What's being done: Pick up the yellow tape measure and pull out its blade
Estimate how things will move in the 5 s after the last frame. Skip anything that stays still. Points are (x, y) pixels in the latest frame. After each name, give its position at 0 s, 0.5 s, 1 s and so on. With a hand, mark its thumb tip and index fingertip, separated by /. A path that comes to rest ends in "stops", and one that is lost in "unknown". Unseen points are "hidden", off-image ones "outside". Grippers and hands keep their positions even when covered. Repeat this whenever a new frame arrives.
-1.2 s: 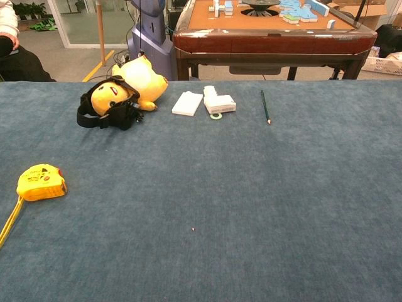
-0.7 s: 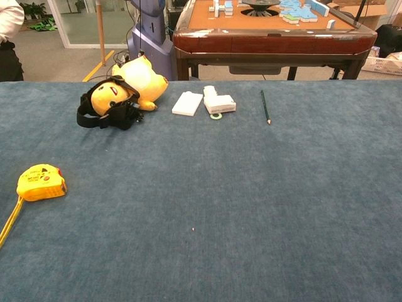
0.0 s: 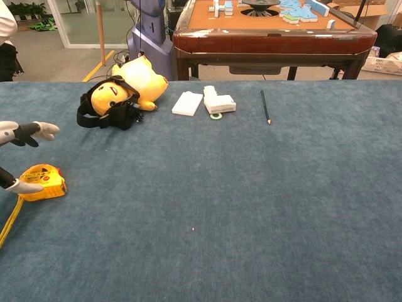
yellow tape measure: (41, 182) (41, 182) (41, 182) (43, 180) (60, 166) (93, 136) (123, 112) (132, 103) (135, 101) (138, 101) (139, 101)
left robot hand: (42, 188)/(58, 130) (41, 203)/(56, 150) (40, 199)/(52, 159) (38, 197)/(46, 164) (56, 182)/(58, 150) (89, 151)/(87, 120) (119, 127)/(115, 97) (129, 116)/(122, 89) (132, 114)/(124, 87) (135, 114)/(127, 87) (136, 115)/(128, 87)
right robot hand: outside outside outside outside outside outside (288, 89)/(276, 55) (218, 97)/(217, 66) (184, 93)/(188, 65) (165, 94)/(171, 67) (158, 96)/(165, 69)

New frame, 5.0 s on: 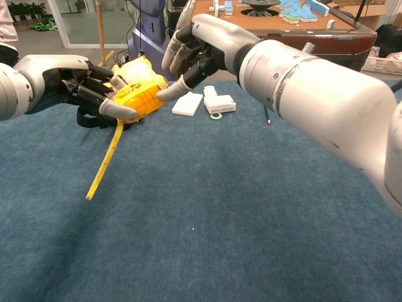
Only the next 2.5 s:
yellow tape measure: (139, 101) (136, 103) (131, 103) (130, 105) (122, 116) (103, 140)
left robot hand: (136, 115)/(128, 87) (133, 116)/(123, 89) (129, 116)/(119, 91) (128, 117)/(119, 92) (119, 131)/(112, 103) (99, 155)/(97, 124)
right robot hand: (158, 96)/(165, 69) (160, 89)/(168, 70) (167, 75)/(170, 68) (170, 70)/(173, 65) (191, 56)/(195, 51) (247, 31)/(249, 27)

